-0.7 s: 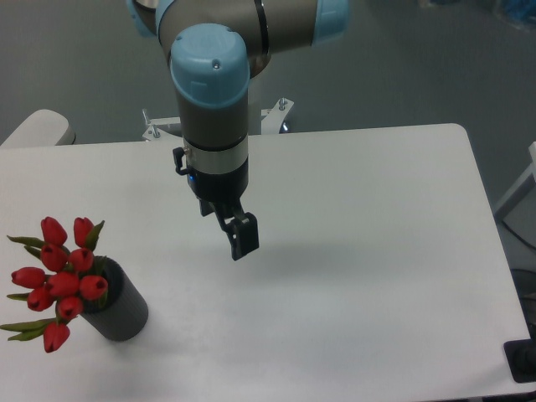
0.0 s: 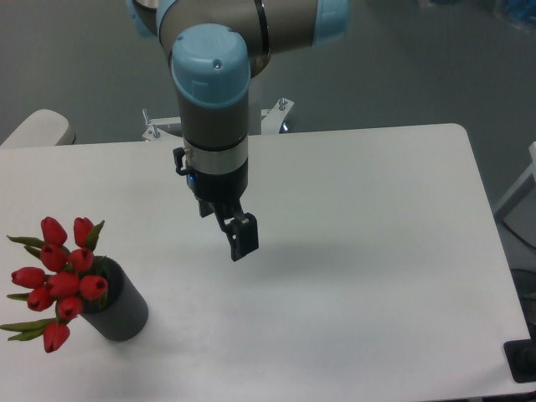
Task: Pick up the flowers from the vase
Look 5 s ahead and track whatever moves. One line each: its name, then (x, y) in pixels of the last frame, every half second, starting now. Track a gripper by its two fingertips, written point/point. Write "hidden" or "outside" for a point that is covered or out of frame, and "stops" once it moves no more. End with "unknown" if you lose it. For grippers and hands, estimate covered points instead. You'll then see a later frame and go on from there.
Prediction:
gripper: (239, 255)/(209, 215) (213, 264)/(183, 222) (175, 268)/(139, 228) (171, 261)/(135, 222) (146, 266)/(113, 221) (130, 284)/(101, 238) (117, 299)/(90, 251) (103, 299)/(79, 251) (95, 300)/(73, 254) (89, 304)/(69, 258) (84, 305)/(63, 257)

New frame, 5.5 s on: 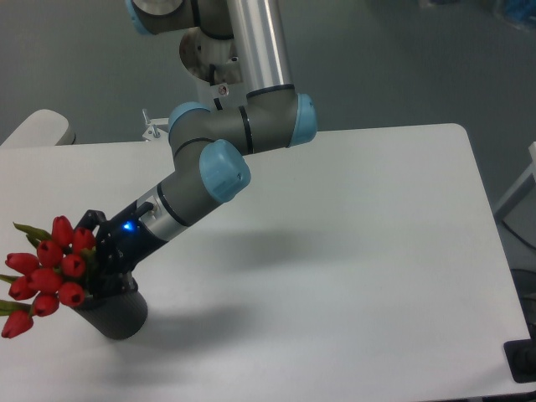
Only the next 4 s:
red tulip bouquet: (50, 276) (52, 272) (53, 261) (47, 245) (41, 232) (63, 233) (118, 242) (185, 251) (252, 261)
gripper: (74, 299)/(61, 270) (74, 297)/(63, 272) (79, 287)/(66, 262) (71, 274)/(55, 248) (55, 271)/(34, 242) (58, 266)/(36, 237) (164, 287)/(139, 263) (253, 301)/(226, 280) (277, 288)/(252, 269)

